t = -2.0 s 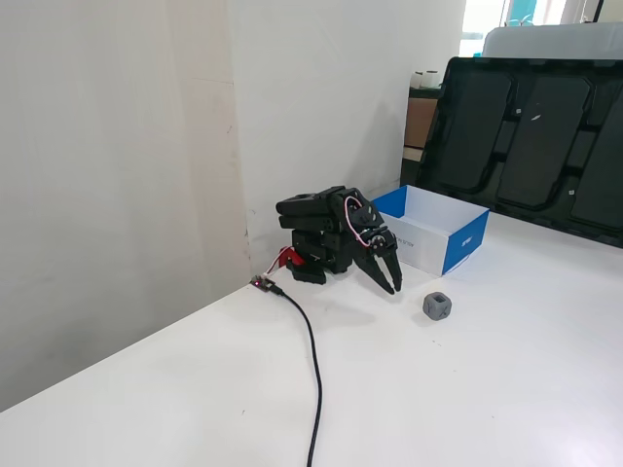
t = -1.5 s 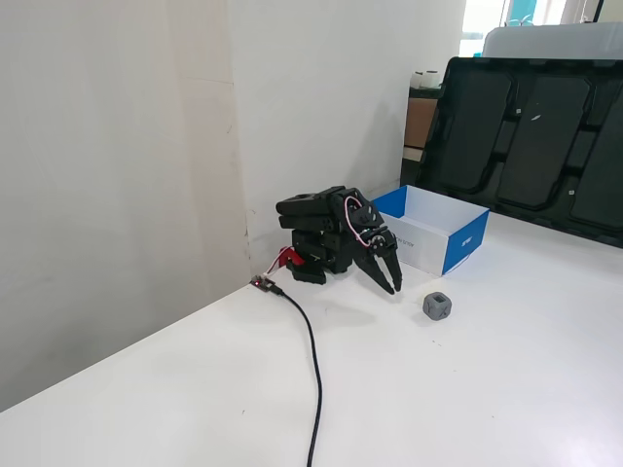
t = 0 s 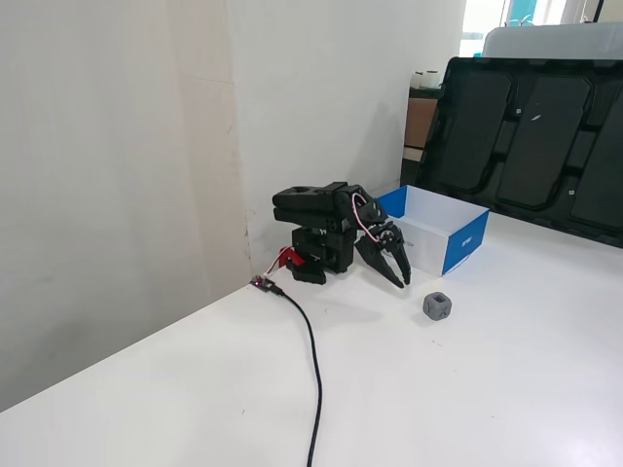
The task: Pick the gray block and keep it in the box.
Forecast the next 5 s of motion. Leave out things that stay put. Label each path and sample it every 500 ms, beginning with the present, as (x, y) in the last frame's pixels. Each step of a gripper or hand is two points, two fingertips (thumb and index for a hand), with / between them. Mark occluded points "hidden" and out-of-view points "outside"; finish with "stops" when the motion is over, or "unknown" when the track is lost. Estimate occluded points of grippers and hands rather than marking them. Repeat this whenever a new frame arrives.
gray block: (437, 306) (437, 306) (437, 306) (437, 306) (437, 306) (437, 306) (438, 306) (439, 306) (439, 303) (452, 278) (466, 235)
gripper: (403, 287)/(403, 287) (410, 285)/(410, 285) (422, 290)/(427, 288) (423, 291)/(448, 283) (420, 296)/(447, 288) (417, 304)/(443, 299) (423, 309)/(446, 304) (425, 308)/(439, 305) (422, 306)/(436, 303) (441, 280)/(456, 276) (455, 241)/(468, 235)

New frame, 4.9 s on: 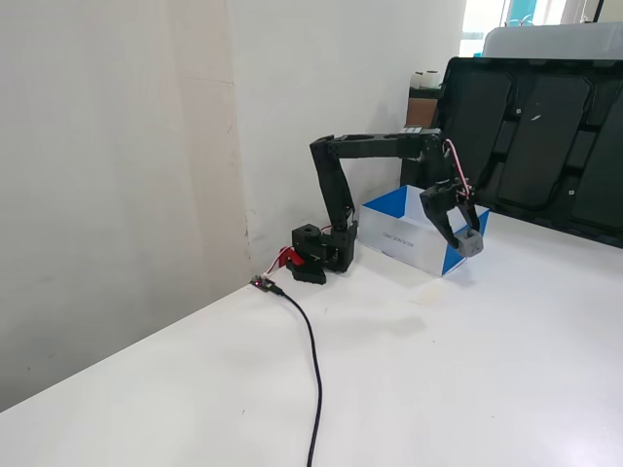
gray block: (468, 242) (456, 206) (440, 192) (429, 186) hidden hidden hidden hidden hidden hidden (429, 216)
human hand: outside outside outside outside outside outside outside outside (470, 197)/(456, 195) (431, 230)/(406, 221) (437, 221)/(416, 214)
gripper: (454, 250)/(468, 244) (446, 214)/(457, 206) (426, 195)/(434, 187) (421, 194)/(427, 186) (422, 201)/(433, 186) (431, 206)/(432, 206) (433, 236)/(433, 236) (419, 269)/(419, 269) (406, 290)/(406, 290) (400, 295)/(400, 295) (399, 292)/(399, 292)

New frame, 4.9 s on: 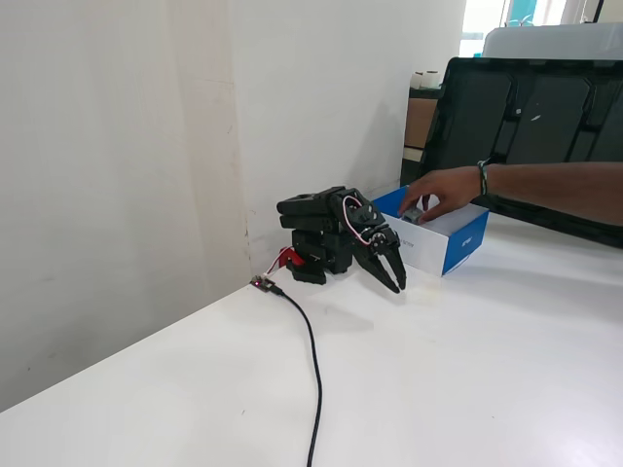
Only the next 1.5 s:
gray block: (413, 216) (493, 217) (556, 222) (552, 239)
human hand: (421, 220)/(400, 214) (502, 225)/(479, 212) (567, 232)/(541, 216) (567, 243)/(537, 234)

